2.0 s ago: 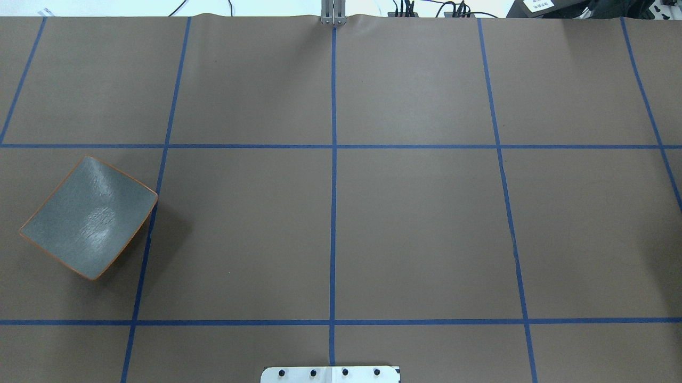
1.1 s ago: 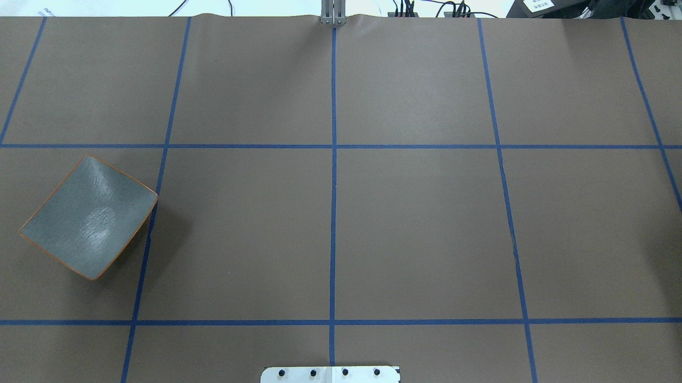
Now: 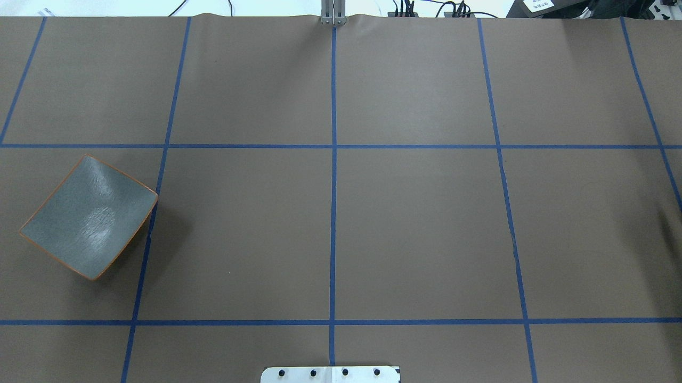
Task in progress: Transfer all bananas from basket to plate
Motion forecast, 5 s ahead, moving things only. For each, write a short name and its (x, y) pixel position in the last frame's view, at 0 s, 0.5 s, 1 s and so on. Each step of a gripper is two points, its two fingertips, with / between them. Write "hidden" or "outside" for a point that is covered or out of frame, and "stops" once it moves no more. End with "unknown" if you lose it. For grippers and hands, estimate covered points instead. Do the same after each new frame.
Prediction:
bright yellow banana: hidden (658, 136) (568, 151) (475, 166) (382, 180) (316, 188) (298, 184) (285, 183) (275, 184) (274, 184) (268, 187)
robot's left gripper: outside outside/(8, 100) (81, 102)/(121, 93) (183, 123)/(221, 110) (220, 124)/(255, 108) (240, 132)/(273, 114) (252, 142)/(284, 124) (267, 154)/(298, 136) (273, 159)/(302, 142) (286, 158)/(300, 150) (282, 162)/(295, 154)
robot's right gripper: outside (672, 176)/outside (554, 161)/(567, 163) (426, 170)/(440, 175) (334, 195)/(350, 201) (301, 199)/(317, 204) (285, 196)/(302, 201) (268, 194)/(285, 199) (262, 189)/(279, 195) (261, 187)/(279, 193) (281, 183)/(322, 198)

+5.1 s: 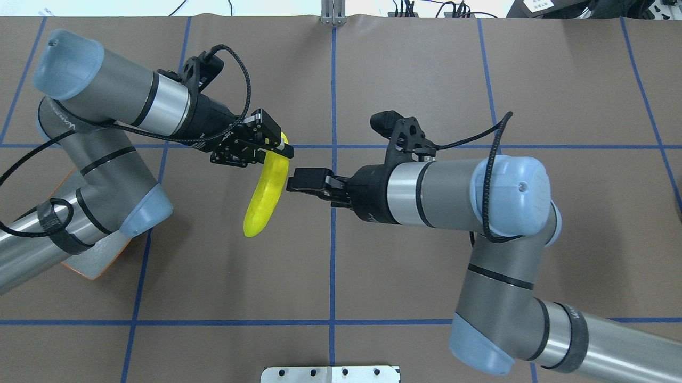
bright yellow banana: (267, 187) (211, 185) (163, 194) (83, 208) (69, 214) (69, 214) (68, 214) (77, 215) (91, 215) stops
robot's left gripper: (277, 162)/(290, 153) (220, 161)/(233, 153) (170, 171)/(186, 168) (97, 191)/(116, 191) (81, 198)/(100, 198) (83, 198)/(101, 198) (81, 199)/(99, 199) (74, 196)/(103, 195) (71, 184)/(115, 183) (76, 169)/(120, 168) (77, 168)/(122, 166)
robot's right gripper: (288, 185)/(328, 199) (349, 189)/(385, 203) (382, 186)/(417, 200) (395, 187)/(429, 200) (404, 190)/(438, 203) (404, 191)/(437, 204) (403, 191)/(437, 204) (406, 191)/(439, 204) (427, 185)/(460, 199) (496, 180)/(532, 190) (619, 182)/(656, 182)

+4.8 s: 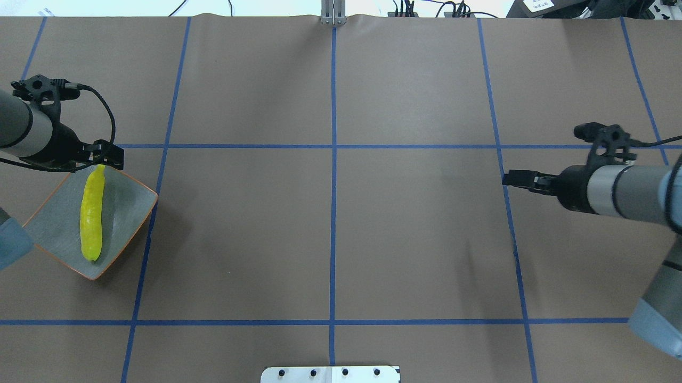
dark-tipped yellow banana: hidden hidden hidden hidden hidden hidden hidden hidden (644, 134) (498, 140) (427, 157)
robot's left gripper: (77, 168)/(121, 166) (78, 167)/(122, 165) (79, 167)/(123, 165) (79, 167)/(123, 164) (78, 167)/(122, 164) (78, 166)/(123, 164) (83, 165)/(127, 162) (130, 143)/(172, 135) (207, 132)/(246, 119) (270, 136)/(309, 124) (295, 141)/(334, 133)
robot's right gripper: (562, 180)/(599, 185) (678, 186)/outside outside outside outside outside outside outside (631, 129)/(643, 131) (490, 132)/(504, 137) (388, 154)/(403, 160)

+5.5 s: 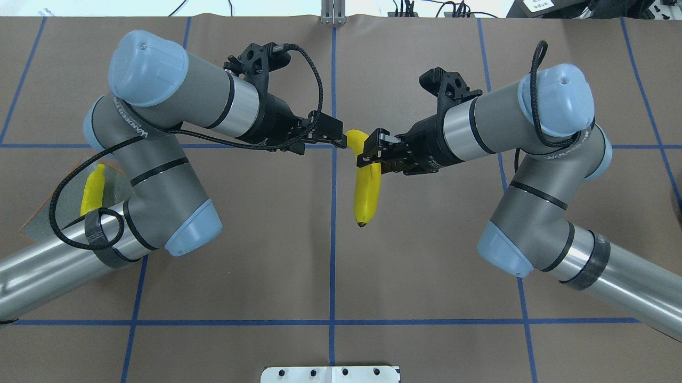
dark-tipped yellow banana: (365, 173) (359, 171) (353, 170) (346, 173) (343, 175) (341, 176) (339, 177) (324, 177) (240, 170) (149, 168) (81, 177)
robot's left gripper: (305, 149)/(343, 143) (309, 155)/(348, 141) (313, 156)/(351, 135) (320, 154)/(357, 128) (324, 154)/(359, 129) (332, 153)/(357, 136) (338, 151)/(355, 139) (329, 152)/(346, 140) (239, 143)/(255, 133) (156, 146)/(173, 140) (75, 148)/(98, 148)
robot's right gripper: (358, 162)/(375, 169) (352, 157)/(369, 163) (345, 155)/(362, 162) (340, 160)/(357, 166) (337, 162)/(354, 168) (335, 162)/(353, 168) (332, 160)/(354, 168) (345, 159)/(383, 172) (394, 159)/(428, 173) (412, 156)/(446, 171) (414, 156)/(448, 171)

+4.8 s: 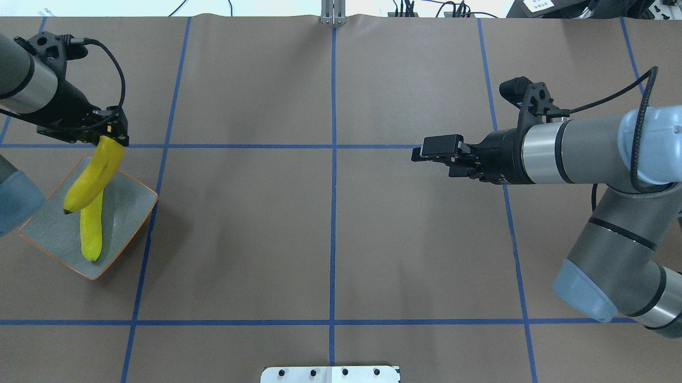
dark-tipped yellow banana: (96, 170) (62, 186) (51, 200) (51, 207) (51, 209) (53, 213) (65, 215) (81, 217) stops
robot's left gripper: (106, 146)/(127, 143) (58, 160)/(81, 160) (55, 180)/(78, 181) (54, 191)/(77, 192) (50, 196)/(73, 197) (48, 198)/(72, 199) (33, 193)/(79, 196) (48, 184)/(98, 188) (81, 169)/(130, 172) (113, 167)/(159, 165) (116, 168)/(161, 164)
robot's right gripper: (413, 156)/(447, 171) (415, 155)/(449, 170) (417, 156)/(451, 171) (417, 157)/(451, 171) (417, 157)/(451, 171) (417, 156)/(451, 171) (417, 156)/(450, 170) (426, 156)/(460, 171) (488, 160)/(522, 171) (590, 169)/(627, 172) outside

